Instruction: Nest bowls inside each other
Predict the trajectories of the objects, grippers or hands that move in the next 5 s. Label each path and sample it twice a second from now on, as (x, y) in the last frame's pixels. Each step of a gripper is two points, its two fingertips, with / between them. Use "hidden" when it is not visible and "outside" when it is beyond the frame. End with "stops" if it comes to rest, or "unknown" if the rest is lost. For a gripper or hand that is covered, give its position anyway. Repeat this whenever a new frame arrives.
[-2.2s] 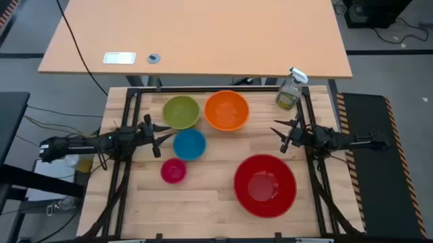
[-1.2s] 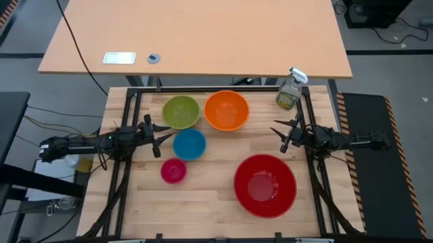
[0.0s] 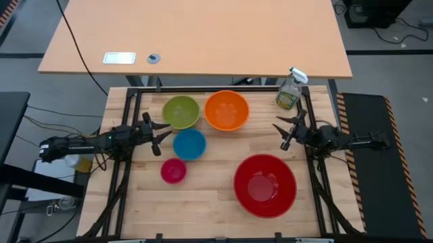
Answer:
orange bowl: (227, 111) (227, 111) (227, 111) (227, 111) (227, 111) (227, 111) (229, 111) (232, 113) (238, 119) (253, 139) (265, 164)
robot's left gripper: (171, 125)/(173, 131) (162, 116)/(161, 119) (160, 111)/(158, 113) (161, 109)/(164, 110) (167, 108)/(171, 108) (170, 111)/(174, 111) (171, 111)/(174, 111) (171, 111)/(174, 111) (171, 111)/(174, 111) (170, 113)/(176, 115) (170, 113)/(176, 115)
robot's right gripper: (273, 123)/(277, 116) (290, 103)/(289, 103) (289, 102)/(288, 103) (266, 109)/(270, 109) (247, 111)/(256, 109) (240, 109)/(250, 106) (242, 110)/(247, 109) (244, 109)/(246, 109) (243, 106)/(244, 106) (247, 121)/(247, 120) (254, 146)/(254, 144)

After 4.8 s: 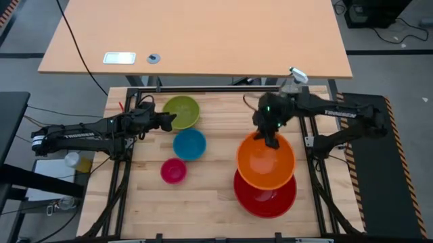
orange bowl: (266, 160) (264, 171) (262, 182) (261, 189) stops
robot's left gripper: (170, 113)/(176, 115) (170, 113)/(176, 115) (172, 115)/(178, 118) (172, 116)/(178, 119) (172, 116)/(178, 119) (172, 117)/(178, 119) (160, 121)/(168, 120) (160, 118)/(168, 116) (166, 121)/(172, 120) (169, 119)/(169, 119) (178, 111)/(178, 111)
robot's right gripper: (254, 140)/(254, 139) (254, 160)/(254, 158) (259, 161)/(259, 160) (254, 167)/(254, 166) (258, 171)/(259, 163) (265, 167)/(265, 158) (263, 154)/(265, 146) (261, 149)/(262, 141) (257, 149)/(258, 140) (256, 147)/(258, 138) (256, 142)/(258, 134)

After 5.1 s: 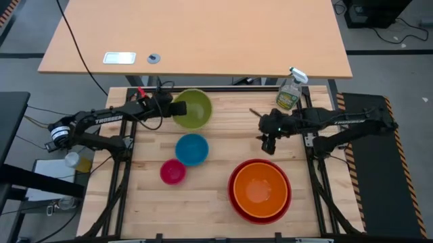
green bowl: (191, 109) (217, 126) (243, 155) (258, 181) (260, 189) stops
robot's left gripper: (181, 108)/(181, 108) (206, 114)/(206, 114) (240, 139)/(240, 139) (255, 166)/(255, 166) (260, 172)/(260, 173) (256, 170)/(257, 178) (256, 156)/(258, 169) (247, 146)/(247, 157) (222, 142)/(224, 148) (220, 135)/(221, 142) (216, 127)/(217, 135)
robot's right gripper: (257, 138)/(259, 131) (265, 130)/(268, 124) (279, 128)/(284, 123) (280, 124)/(286, 121) (278, 123)/(283, 119) (277, 122)/(283, 119) (279, 126)/(285, 122) (280, 127)/(284, 124) (272, 137)/(275, 132) (262, 172)/(261, 164) (256, 174)/(257, 166)

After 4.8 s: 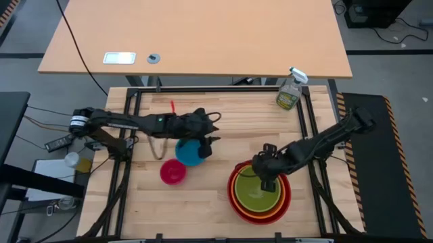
blue bowl: (191, 149) (191, 149) (191, 149) (191, 149) (199, 151) (217, 157) (239, 167) (254, 185) (257, 188) stops
robot's left gripper: (219, 129)/(220, 137) (204, 132)/(206, 138) (183, 129)/(188, 133) (182, 138)/(187, 143) (185, 144)/(186, 144) (201, 138)/(201, 138) (237, 154)/(237, 154) (256, 168)/(256, 168) (258, 174)/(257, 181) (255, 159)/(254, 169) (253, 160)/(252, 166)
robot's right gripper: (258, 175)/(259, 167) (255, 174)/(256, 167) (253, 158)/(255, 151) (250, 156)/(252, 149) (249, 153)/(252, 145) (258, 142)/(261, 136) (272, 128)/(276, 124) (276, 119)/(281, 116) (279, 116)/(284, 113) (273, 130)/(276, 127) (274, 144)/(277, 139)

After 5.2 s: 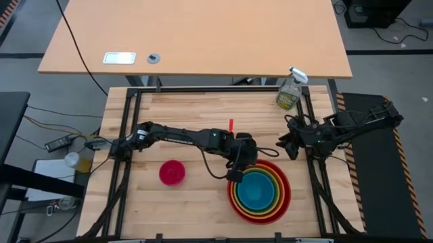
small pink bowl: (172, 173) (172, 173) (172, 173) (172, 173) (172, 173) (172, 173) (172, 173) (192, 169) (211, 165) (243, 171) (254, 185)
robot's left gripper: (249, 158)/(248, 164) (219, 147)/(217, 152) (180, 149)/(180, 153) (159, 149)/(163, 157) (157, 151)/(163, 159) (163, 156)/(169, 163) (167, 164)/(169, 168) (172, 166)/(172, 166) (196, 157)/(196, 157) (243, 160)/(244, 160) (255, 171)/(255, 171)
robot's right gripper: (276, 144)/(279, 140) (276, 146)/(278, 142) (272, 146)/(275, 141) (269, 143)/(271, 138) (268, 140)/(271, 135) (268, 138)/(271, 134) (268, 138)/(271, 134) (266, 141)/(269, 136) (272, 136)/(276, 131) (280, 125)/(285, 121) (278, 123)/(283, 119)

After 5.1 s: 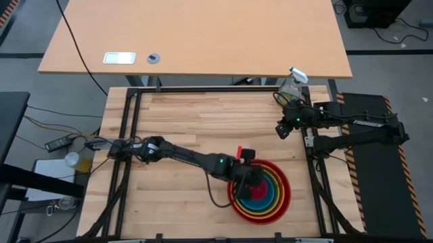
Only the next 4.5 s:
robot's left gripper: (256, 172)/(256, 173) (257, 181)/(256, 183) (256, 168)/(254, 180) (250, 164)/(248, 171) (220, 149)/(220, 155) (189, 131)/(190, 135) (172, 123)/(173, 125) (166, 116)/(167, 118) (168, 119)/(169, 121) (169, 122)/(170, 124)
robot's right gripper: (277, 123)/(282, 119) (277, 123)/(282, 119) (282, 125)/(286, 121) (275, 137)/(278, 133) (270, 146)/(271, 140) (283, 121)/(284, 117) (265, 129)/(264, 126) (263, 128)/(263, 127) (264, 124)/(264, 123) (266, 118)/(267, 117)

